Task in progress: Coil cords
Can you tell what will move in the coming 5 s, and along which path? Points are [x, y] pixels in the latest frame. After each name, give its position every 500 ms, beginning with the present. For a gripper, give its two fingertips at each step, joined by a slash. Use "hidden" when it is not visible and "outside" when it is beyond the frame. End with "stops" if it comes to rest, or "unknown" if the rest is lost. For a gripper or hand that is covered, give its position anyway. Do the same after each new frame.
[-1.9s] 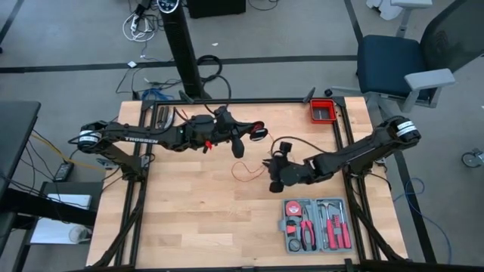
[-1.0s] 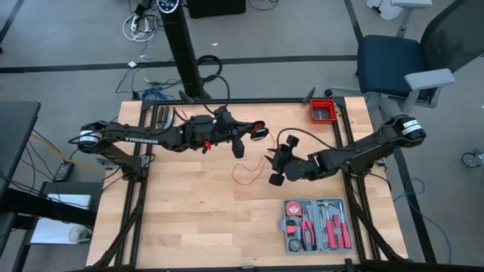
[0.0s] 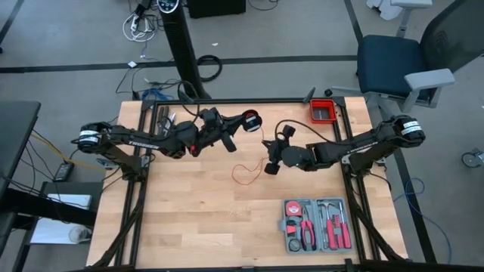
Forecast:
black spool of red wire: [251, 121] [252, 121] [252, 122] [253, 122] [253, 123] [253, 124] [254, 124] [257, 134] [258, 143] stops
robot's left gripper: [245, 117]/[246, 117] [246, 114]/[246, 115] [246, 114]/[246, 114] [247, 117]/[247, 117] [248, 118]/[248, 118] [248, 118]/[248, 118] [249, 119]/[249, 119] [253, 126]/[253, 126] [255, 138]/[255, 138] stops
robot's right gripper: [263, 142]/[263, 141] [250, 148]/[250, 148] [243, 153]/[243, 153] [243, 153]/[243, 152] [248, 175]/[248, 170] [268, 167]/[267, 162] [274, 145]/[271, 143] [266, 143]/[266, 139] [265, 142]/[265, 139] [258, 139]/[258, 135] [258, 139]/[258, 138]

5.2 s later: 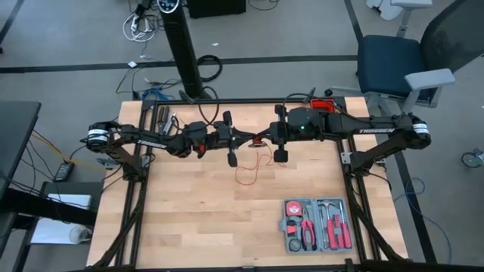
black spool of red wire: [257, 141] [259, 138] [258, 124] [249, 111] [244, 111] [247, 112] [247, 109] [246, 107] [246, 107] [245, 111] [238, 112]
thin red wire: [256, 165] [256, 165] [255, 159] [253, 154] [253, 153] stops
robot's right gripper: [257, 137]/[257, 136] [259, 132]/[259, 132] [262, 119]/[262, 119] [253, 105]/[253, 105] [249, 103]/[249, 103] [253, 108]/[253, 108] [254, 102]/[254, 102] [244, 100]/[244, 100] [256, 105]/[256, 105] [249, 105]/[249, 105] [242, 108]/[242, 108]

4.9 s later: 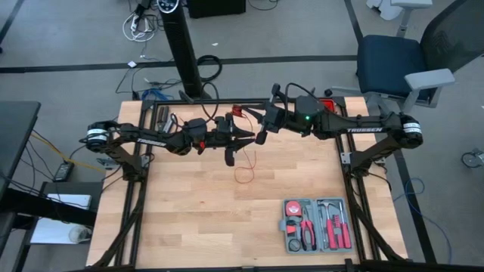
black spool of red wire: [237, 111] [244, 116] [240, 116] [240, 116] [248, 120] [255, 127] [255, 131] [239, 122] [234, 119] [234, 123] [236, 127]
robot's left gripper: [255, 135]/[255, 140] [255, 137]/[255, 142] [255, 134]/[255, 139] [255, 136]/[255, 139] [251, 136]/[251, 136] [244, 135]/[244, 135] [247, 135]/[247, 135] [249, 133]/[249, 133] [247, 128]/[247, 128] [245, 128]/[245, 128] [241, 126]/[243, 129]
robot's right gripper: [242, 106]/[242, 106] [249, 111]/[249, 111] [246, 110]/[246, 110] [245, 109]/[246, 109] [255, 115]/[255, 115] [263, 128]/[263, 128] [257, 127]/[257, 127] [243, 115]/[243, 115] [239, 115]/[239, 115] [241, 120]/[241, 120] [239, 124]/[239, 124]

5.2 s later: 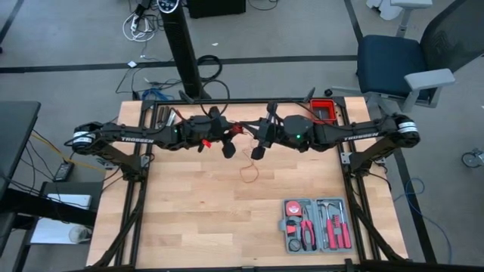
black spool of red wire: [237, 129] [248, 123] [252, 132] [255, 141] [259, 150] [261, 150] [263, 149] [261, 148] [258, 145] [258, 135] [257, 125]
robot's left gripper: [241, 125]/[243, 129] [242, 126]/[243, 130] [248, 125]/[249, 129] [250, 134]/[250, 139] [249, 141]/[249, 146] [250, 144]/[249, 148] [250, 142]/[250, 146] [255, 142]/[255, 146] [255, 142]/[255, 142] [252, 127]/[252, 127] [251, 121]/[251, 121]
robot's right gripper: [241, 123]/[241, 123] [252, 119]/[252, 119] [257, 133]/[257, 133] [258, 140]/[258, 140] [259, 145]/[259, 145] [267, 146]/[267, 146] [266, 144]/[266, 144] [262, 142]/[262, 142] [260, 141]/[260, 140] [282, 127]/[284, 124] [275, 126]/[277, 122]

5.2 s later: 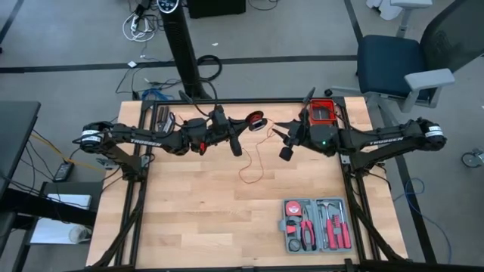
black spool of red wire: [256, 121] [257, 122] [257, 122] [258, 121] [258, 121] [259, 121] [259, 123] [259, 125] [259, 129] stops
robot's left gripper: [252, 121]/[252, 121] [252, 122]/[252, 122] [252, 122]/[252, 122] [252, 122]/[252, 122] [254, 121]/[254, 121] [256, 123]/[256, 123] [255, 123]/[255, 123] [257, 131]/[257, 131] stops
robot's right gripper: [273, 129]/[275, 124] [268, 130]/[269, 125] [267, 132]/[268, 129] [267, 131]/[267, 130] [251, 131]/[251, 131] [255, 131]/[255, 131] [274, 138]/[275, 134] [279, 135]/[279, 131] [267, 140]/[268, 135] stops

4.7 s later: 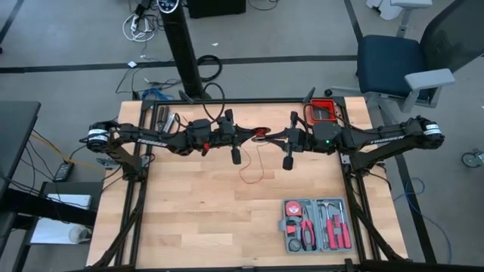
black spool of red wire: [260, 134] [260, 131] [260, 128] [258, 126] [254, 126] [254, 127] [257, 127] [259, 127] [260, 128] [262, 121] [260, 116]
robot's left gripper: [258, 134]/[258, 134] [256, 131]/[257, 136] [260, 138]/[260, 145] [262, 136]/[263, 142] [261, 135]/[262, 141] [261, 137]/[261, 138] [252, 132]/[252, 132] [246, 133]/[246, 133] [247, 131]/[247, 131] [256, 125]/[256, 125] [266, 128]/[266, 128]
robot's right gripper: [264, 138]/[265, 137] [269, 134]/[269, 133] [272, 127]/[272, 127] [263, 131]/[263, 131] [259, 132]/[259, 132] [259, 133]/[259, 132] [262, 133]/[262, 133] [264, 137]/[264, 137] [265, 132]/[265, 132] [266, 125]/[266, 125] [263, 121]/[263, 121]

